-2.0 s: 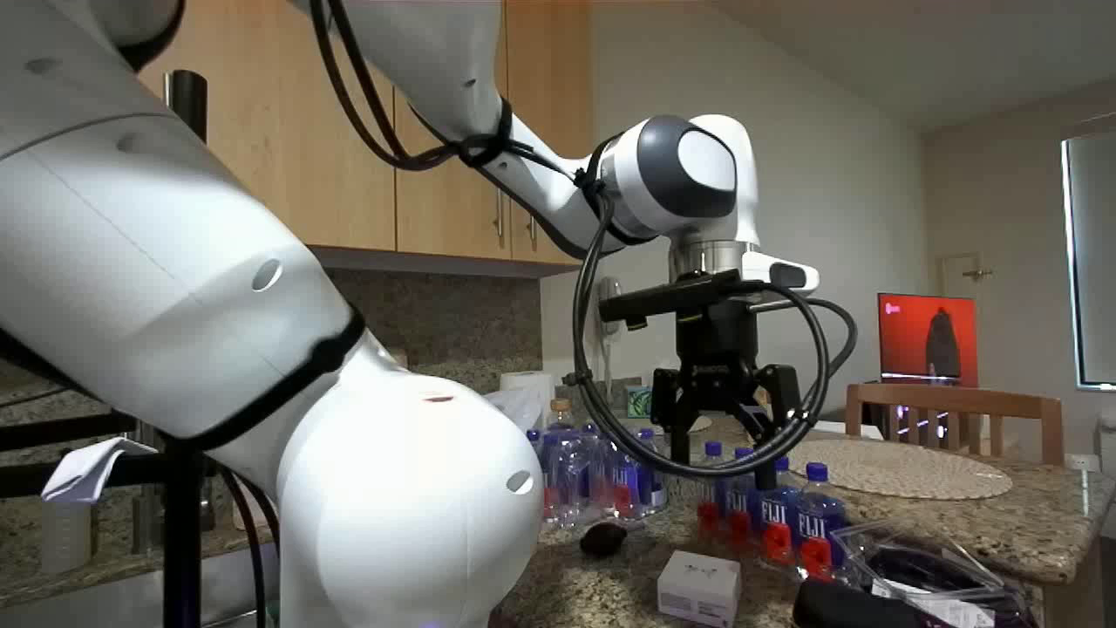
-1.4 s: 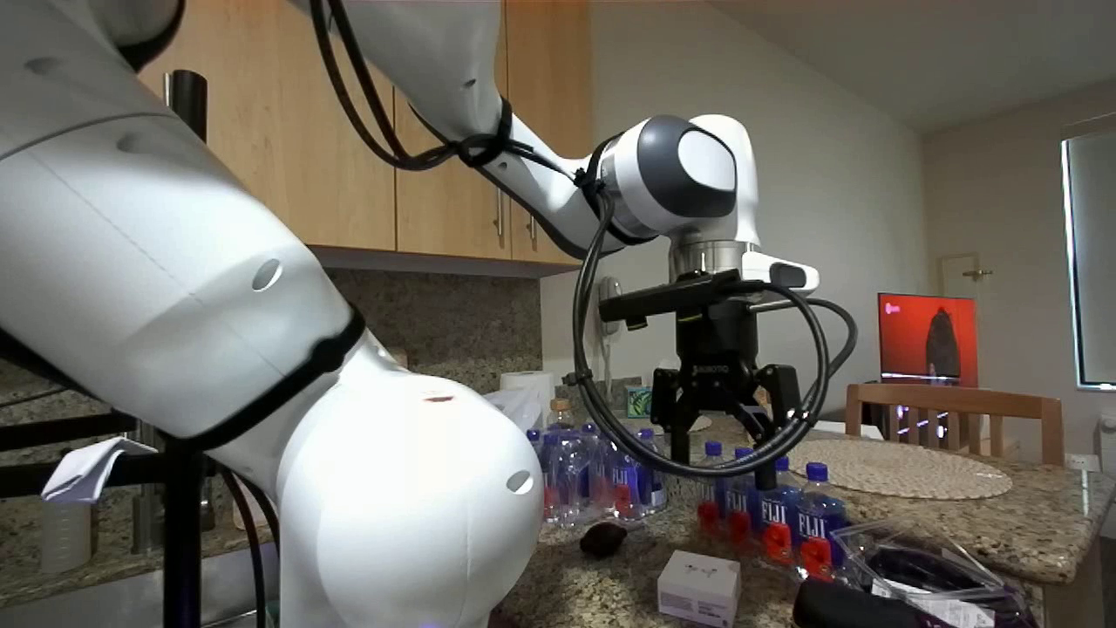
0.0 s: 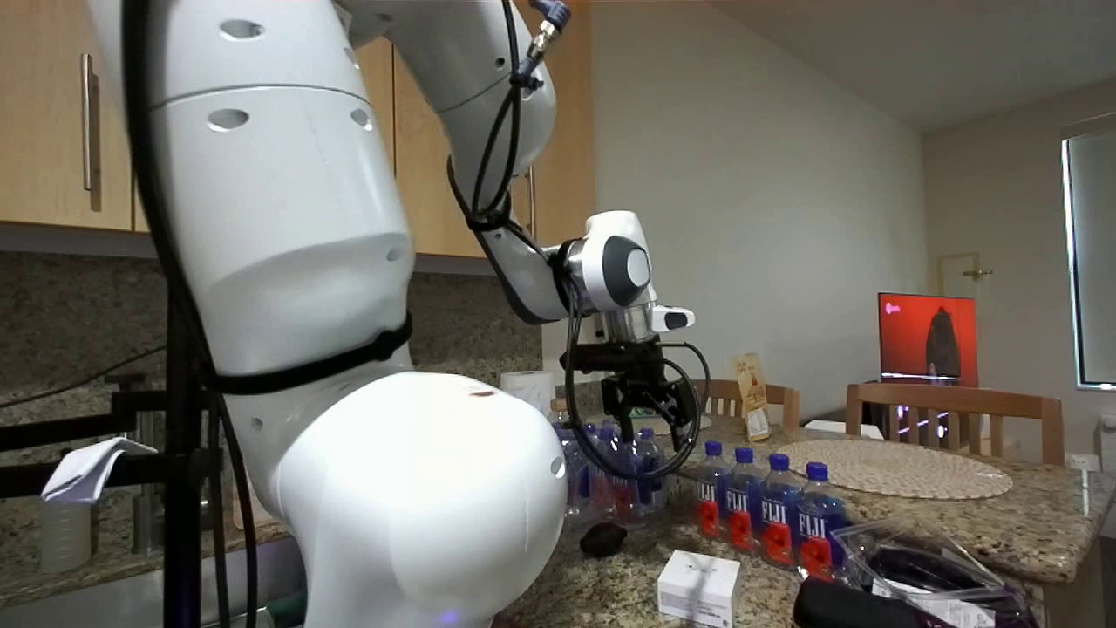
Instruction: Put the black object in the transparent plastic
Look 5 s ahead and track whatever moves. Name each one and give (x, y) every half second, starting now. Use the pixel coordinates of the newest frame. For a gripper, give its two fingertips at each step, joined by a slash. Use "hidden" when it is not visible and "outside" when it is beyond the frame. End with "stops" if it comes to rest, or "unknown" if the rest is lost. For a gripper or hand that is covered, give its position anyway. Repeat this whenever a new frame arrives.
small black object: (603, 539) (603, 539) (603, 539) (603, 539) (603, 539) (602, 539) (597, 537) (590, 530) (597, 506) (619, 455) (621, 455)
gripper: (679, 449)/(632, 442) (677, 453)/(631, 444) (672, 465)/(627, 456) (645, 502)/(607, 486) (633, 531)/(604, 512) (622, 552)/(596, 532) (621, 548)/(606, 538) (613, 535)/(608, 533) (619, 519)/(615, 517) (645, 465)/(641, 463) (646, 464)/(642, 463)

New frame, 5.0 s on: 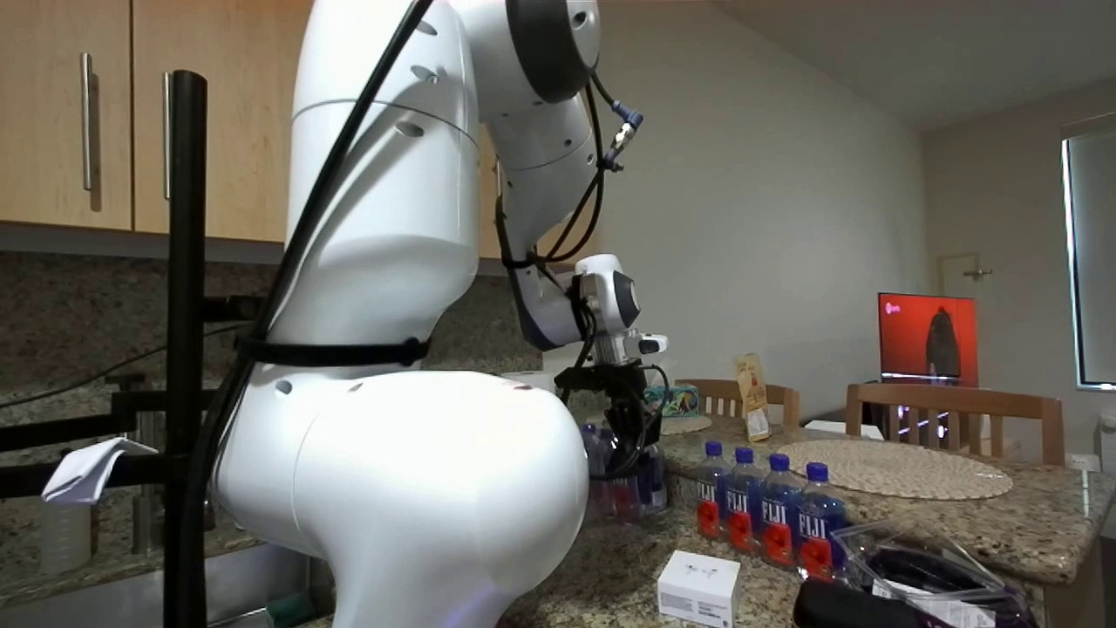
small black object: (621, 455) (624, 450) (643, 447) (668, 456) (701, 452) (853, 442) (888, 481) (865, 485) (867, 503) (884, 525) (894, 535)
gripper: (646, 464)/(642, 463) (648, 458)/(645, 456) (662, 457)/(662, 454) (698, 479)/(700, 475) (720, 471)/(722, 467) (889, 466)/(893, 460) (913, 505)/(918, 500) (887, 504)/(891, 500) (890, 531)/(895, 528) (894, 554)/(898, 553) (914, 556)/(919, 553)

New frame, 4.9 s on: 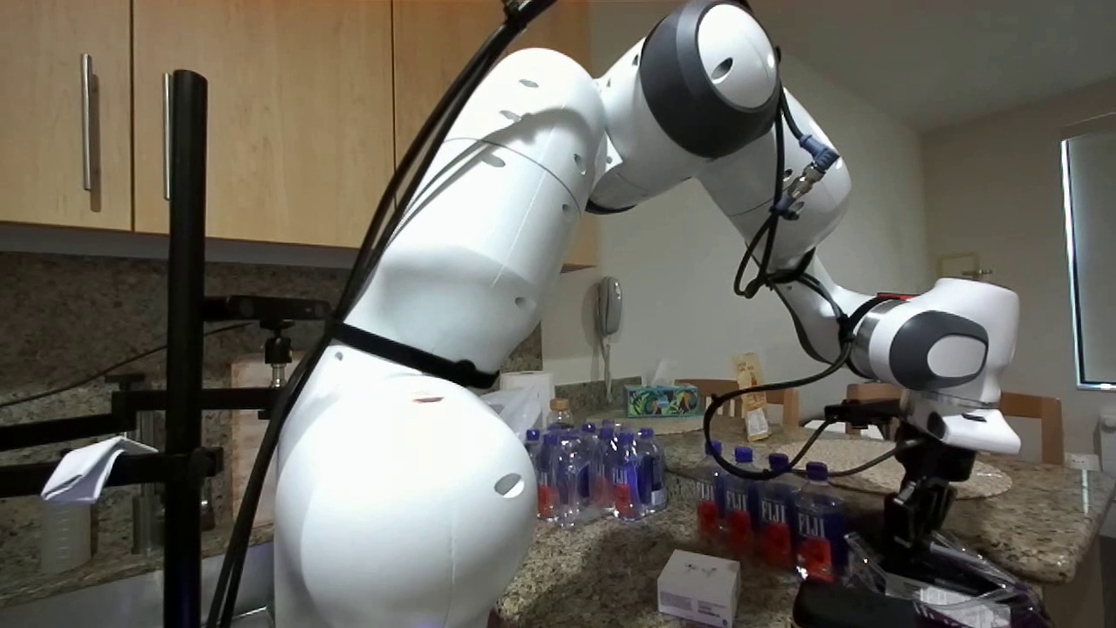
small black object: (895, 544) (890, 510) (856, 499) (850, 518) (878, 545) (908, 567) (909, 557) (889, 546) (868, 536) (868, 547) (859, 558)
transparent plastic bag with purple label: (943, 586) (948, 578) (942, 583) (942, 584) (944, 586) (947, 587) (943, 580) (924, 571) (905, 562) stops
gripper: (904, 562)/(909, 560) (910, 535)/(914, 532) (868, 523)/(873, 521) (853, 547)/(858, 545) (897, 574)/(902, 572) (931, 608)/(937, 604) (928, 592)/(933, 587) (890, 537)/(894, 532) (882, 531)/(886, 527) (878, 540)/(897, 523) (862, 510)/(893, 488)

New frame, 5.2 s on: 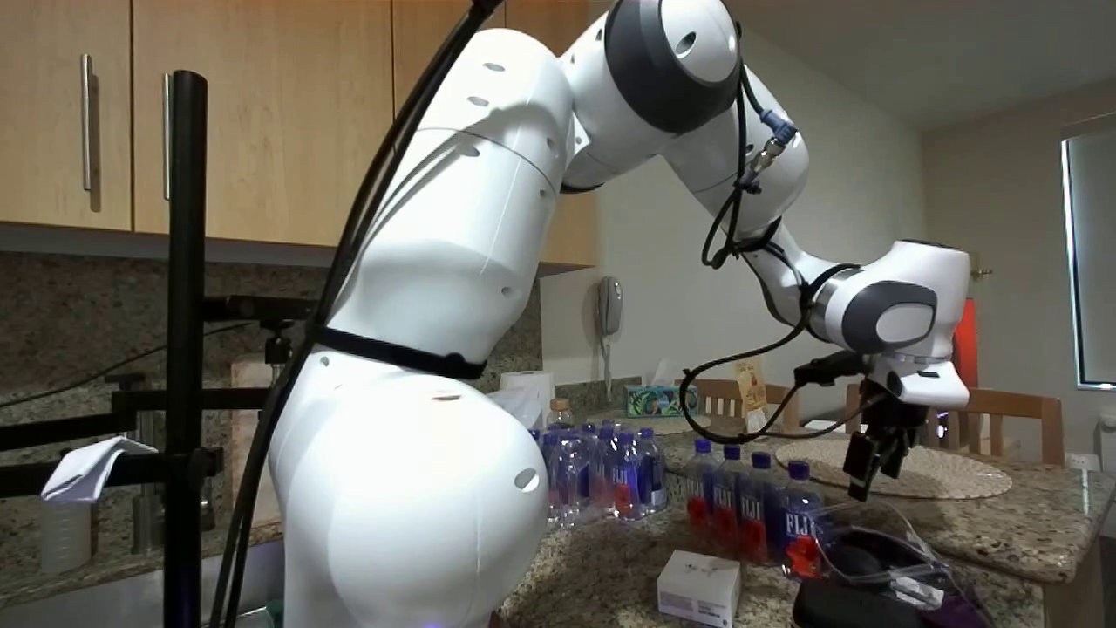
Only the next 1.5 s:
gripper: (859, 497)/(889, 477) (846, 465)/(873, 449) (829, 496)/(843, 485) (851, 505)/(856, 495)

